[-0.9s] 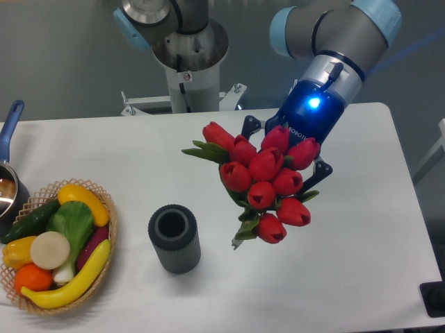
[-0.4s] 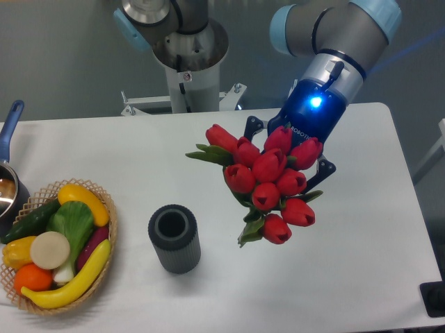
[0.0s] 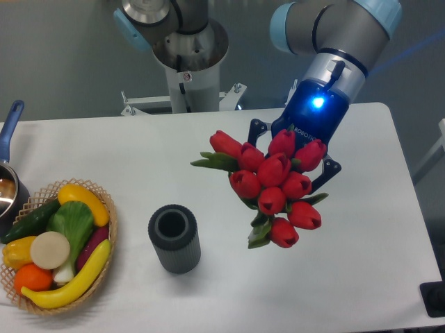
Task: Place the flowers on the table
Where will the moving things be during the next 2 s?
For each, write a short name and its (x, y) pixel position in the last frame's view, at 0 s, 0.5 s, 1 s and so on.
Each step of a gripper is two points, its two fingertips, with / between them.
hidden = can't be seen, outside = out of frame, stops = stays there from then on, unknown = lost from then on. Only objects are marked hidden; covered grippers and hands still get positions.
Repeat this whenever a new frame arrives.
red tulip bouquet: (269, 186) (277, 199) (277, 215) (277, 235) (277, 256)
gripper: (275, 211)/(247, 195) (299, 213)/(272, 202) (306, 221)/(282, 211) (316, 213)/(298, 200) (302, 227)/(290, 211)

